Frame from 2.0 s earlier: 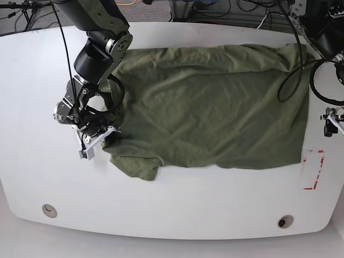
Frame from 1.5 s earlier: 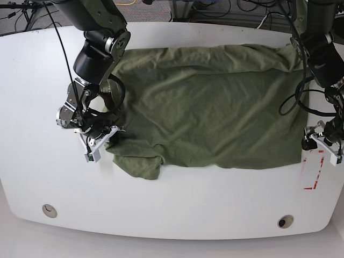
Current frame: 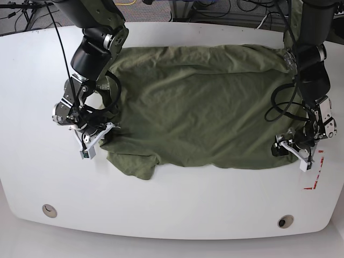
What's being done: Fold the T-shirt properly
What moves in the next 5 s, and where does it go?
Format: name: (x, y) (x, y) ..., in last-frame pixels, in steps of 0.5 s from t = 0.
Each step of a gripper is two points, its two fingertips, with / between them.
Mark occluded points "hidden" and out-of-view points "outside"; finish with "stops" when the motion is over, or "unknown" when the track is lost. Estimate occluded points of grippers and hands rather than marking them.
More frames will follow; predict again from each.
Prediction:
olive green T-shirt: (201, 107) (200, 107) (197, 111) (195, 115) (193, 137) (192, 188) (191, 230) (193, 239) (189, 225) (182, 189) (177, 158)
robot's left gripper: (291, 152)/(274, 155) (279, 153)/(279, 153) (290, 152)/(290, 152) (301, 161)/(300, 161) (312, 191)/(311, 191) (330, 242)/(329, 242) outside outside outside (307, 232)/(306, 232) (289, 161)/(288, 161)
robot's right gripper: (109, 139)/(108, 139) (109, 138)/(108, 138) (95, 139)/(94, 139) (81, 142)/(80, 142) (70, 165)/(69, 165) (52, 220)/(51, 220) outside outside outside (20, 194)/(19, 194) (31, 134)/(30, 134)

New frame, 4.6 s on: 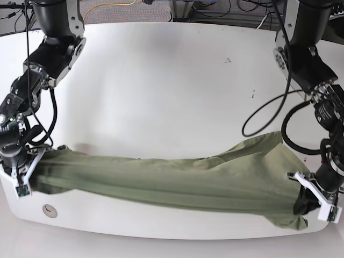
olive green T-shirt: (180, 181) (176, 153) (172, 124) (172, 114) (173, 108) (173, 104) (172, 100) stops
robot's left gripper: (301, 217)/(300, 216) (289, 150)/(288, 149) (293, 103)/(292, 103) (291, 77)/(290, 77) (295, 79)/(294, 79) (301, 80)/(292, 77) (316, 81)/(300, 78) (309, 94)/(294, 90) (293, 95)/(278, 91) (295, 97)/(280, 92) (299, 99)/(283, 94)
robot's right gripper: (21, 180)/(20, 180) (32, 124)/(31, 124) (50, 92)/(50, 93) (57, 76)/(56, 77) (58, 69)/(58, 69) (65, 64)/(49, 68) (69, 65)/(39, 73) (87, 79)/(57, 85) (95, 99)/(66, 101) (109, 107)/(83, 111) (104, 105)/(87, 108)

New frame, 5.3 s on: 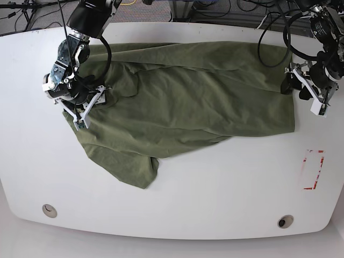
robot's left gripper: (299, 100)/(283, 96) (299, 100)/(283, 96) (299, 101)/(283, 96) (299, 101)/(283, 96) (299, 101)/(283, 96) (296, 100)/(280, 95) (287, 82)/(272, 75) (285, 75)/(270, 68) (277, 77)/(261, 70) (279, 70)/(263, 63) (281, 68)/(266, 62)
robot's right gripper: (103, 104)/(86, 107) (100, 104)/(96, 104) (95, 107)/(93, 108) (94, 116)/(92, 117) (92, 126)/(90, 126) (98, 127)/(77, 130) (87, 105)/(58, 110) (70, 78)/(42, 79) (73, 67)/(54, 67) stops

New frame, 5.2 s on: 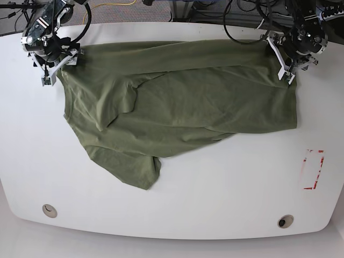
olive green T-shirt: (173, 98) (171, 89) (167, 87) stops
robot's left gripper: (285, 65)/(270, 58) (290, 60)/(274, 52) (296, 67)/(280, 59) (318, 94)/(301, 89) (326, 127)/(309, 125) (321, 136)/(304, 135) (320, 132)/(304, 131) (320, 131)/(303, 129) (320, 131)/(303, 129) (312, 125)/(292, 123) (301, 120)/(282, 120)
robot's right gripper: (73, 64)/(55, 63) (71, 53)/(52, 53) (64, 53)/(45, 53) (66, 73)/(46, 74) (74, 110)/(53, 111) (81, 141)/(62, 141) (88, 151)/(72, 148) (94, 150)/(79, 147) (101, 150)/(90, 149) (95, 147)/(94, 147) (96, 147)/(95, 147)

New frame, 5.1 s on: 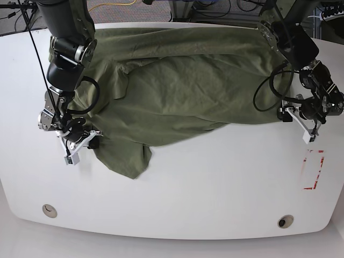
olive green T-shirt: (168, 87) (168, 87) (168, 87) (169, 90) (170, 93) stops
robot's left gripper: (299, 119)/(280, 119) (292, 118)/(277, 119) (277, 123)/(273, 123) (282, 136)/(280, 136) (279, 151)/(275, 149) (291, 163)/(273, 155) (311, 129)/(295, 129) (303, 123)/(288, 124) (293, 131)/(279, 131) (282, 132)/(280, 132) (285, 155)/(283, 154)

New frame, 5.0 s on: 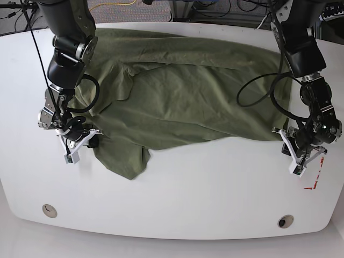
olive green T-shirt: (170, 94) (170, 94) (170, 94) (170, 95) (169, 95) (169, 95) (169, 95) (169, 95) (169, 95) (170, 97) (171, 102)
robot's left gripper: (285, 155)/(283, 154) (301, 152)/(291, 149) (300, 137)/(286, 137) (292, 139)/(279, 141) (289, 143)/(276, 146) (291, 146)/(279, 150) (287, 146)/(275, 148) (283, 147)/(270, 150) (277, 147)/(270, 148) (280, 147)/(280, 148) (287, 160)/(287, 160)
robot's right gripper: (95, 146)/(95, 146) (96, 146)/(95, 146) (96, 146)/(95, 146) (96, 146)/(95, 146) (96, 146)/(95, 146) (95, 146)/(94, 146) (95, 146)/(94, 146) (95, 146)/(94, 146) (95, 146)/(94, 146) (95, 147)/(94, 147) (84, 157)/(83, 157)

